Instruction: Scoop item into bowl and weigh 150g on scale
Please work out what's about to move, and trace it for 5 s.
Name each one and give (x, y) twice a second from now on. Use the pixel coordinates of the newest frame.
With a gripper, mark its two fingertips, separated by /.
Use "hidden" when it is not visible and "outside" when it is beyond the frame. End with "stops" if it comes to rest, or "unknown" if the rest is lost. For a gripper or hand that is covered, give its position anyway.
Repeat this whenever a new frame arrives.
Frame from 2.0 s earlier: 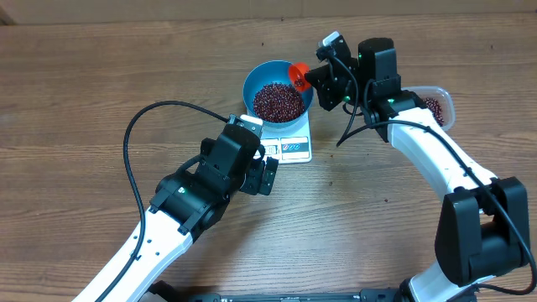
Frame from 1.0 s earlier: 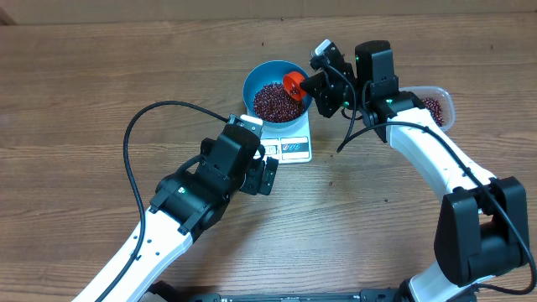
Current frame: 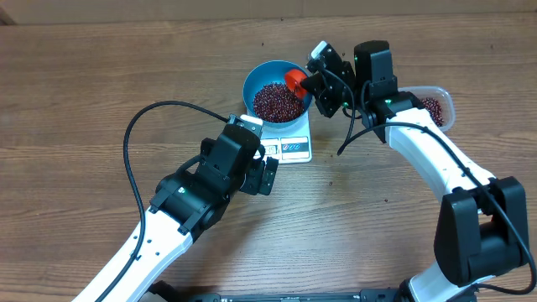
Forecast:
red scoop with blue handle tip: (303, 83) (300, 83) (297, 85) (295, 86) (307, 86) (376, 81) (445, 76) (449, 80) (441, 87) (416, 119) (419, 123)
robot's right gripper: (307, 82)/(307, 82) (304, 82)/(304, 82) (302, 84)/(302, 84) (302, 84)/(302, 84) (305, 84)/(305, 84) (376, 69)/(376, 69) (444, 78)/(444, 78) (444, 83)/(444, 83) (434, 91)/(434, 91) (416, 103)/(421, 105) (398, 105)/(432, 123)

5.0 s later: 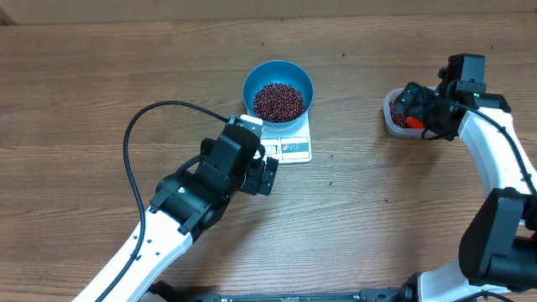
robot's right gripper: (398, 105)/(432, 123) (404, 110)/(443, 122) (428, 108)/(476, 119) (424, 123)/(472, 134) (414, 138)/(459, 147) stops

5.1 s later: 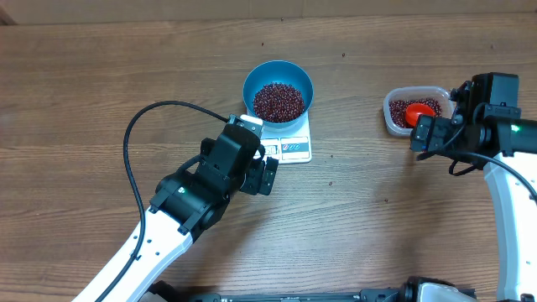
robot's left gripper: (225, 148)/(269, 161) (225, 149)/(269, 161) (227, 169)/(267, 170) (240, 168)/(278, 173) (235, 177)/(273, 182) (237, 171)/(276, 174) (241, 167)/(279, 170) stops

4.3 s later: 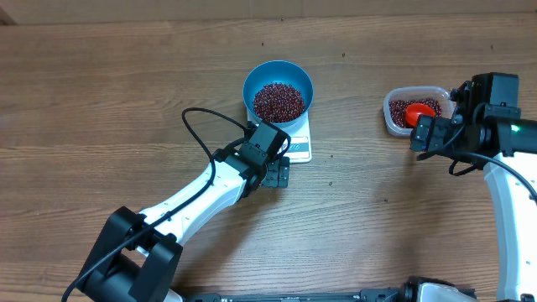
robot's left gripper: (240, 167)/(279, 170) (240, 167)/(279, 170) (248, 167)/(286, 172) (228, 165)/(270, 171) (162, 152)/(209, 156) (132, 157)/(185, 162) (149, 171)/(196, 176) (151, 175)/(197, 180) stops

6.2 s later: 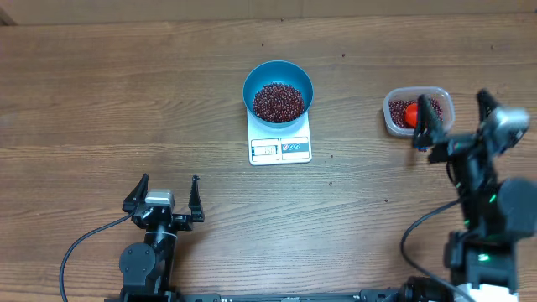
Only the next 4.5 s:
robot's right gripper: (420, 102)/(474, 95) (397, 147)/(445, 141) (397, 165)/(441, 164) (386, 171)/(431, 164) stops

